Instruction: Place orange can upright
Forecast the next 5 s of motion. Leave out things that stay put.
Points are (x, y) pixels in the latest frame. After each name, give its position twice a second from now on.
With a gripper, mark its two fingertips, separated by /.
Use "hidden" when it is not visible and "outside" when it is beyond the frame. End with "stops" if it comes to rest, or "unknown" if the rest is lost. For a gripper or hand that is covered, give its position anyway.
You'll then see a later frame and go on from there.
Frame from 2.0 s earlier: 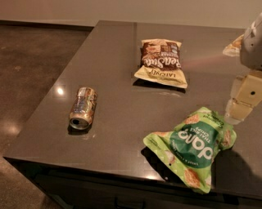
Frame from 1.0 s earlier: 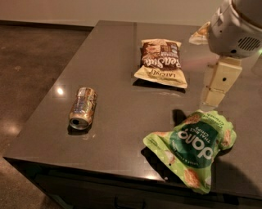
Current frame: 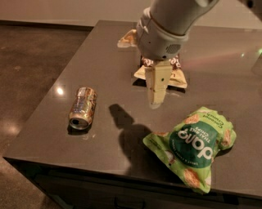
robot gripper: (118, 45)/(154, 107) (102, 52)/(146, 109) (88, 61)/(140, 111) (77, 71)/(134, 113) (71, 79)/(130, 115) (66, 86)/(125, 117) (62, 93)/(124, 118) (60, 94)/(123, 118) (58, 96)/(122, 118) (59, 101)/(111, 118) (61, 107)/(101, 118)

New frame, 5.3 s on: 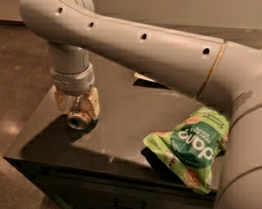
orange can: (83, 108) (74, 103) (69, 97) (68, 91) (68, 85) (70, 83) (74, 80) (81, 74) (88, 67) (90, 67) (92, 67)
robot gripper: (61, 111)/(95, 118) (59, 108)/(85, 114) (55, 101)/(79, 110) (53, 93)/(76, 104) (53, 86)/(76, 99) (55, 82)/(76, 97) (59, 76)/(77, 94) (66, 66)/(79, 88) (75, 58)/(82, 80) (77, 58)/(84, 79) (80, 58)/(86, 78)

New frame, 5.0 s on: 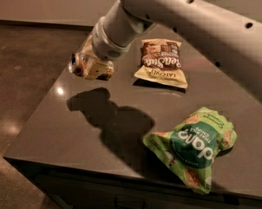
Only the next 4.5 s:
orange can: (92, 67) (97, 69) (103, 71) (104, 72) (106, 70) (106, 68) (103, 68) (101, 71) (100, 73) (100, 73)
robot gripper: (80, 58)/(86, 78) (87, 59)/(90, 76) (94, 60)/(94, 74) (97, 60)/(95, 73) (99, 59)/(96, 71) (101, 57)/(96, 68) (98, 57)/(93, 67) (97, 60)/(92, 71) (96, 62)/(91, 73) (96, 62)/(90, 73)

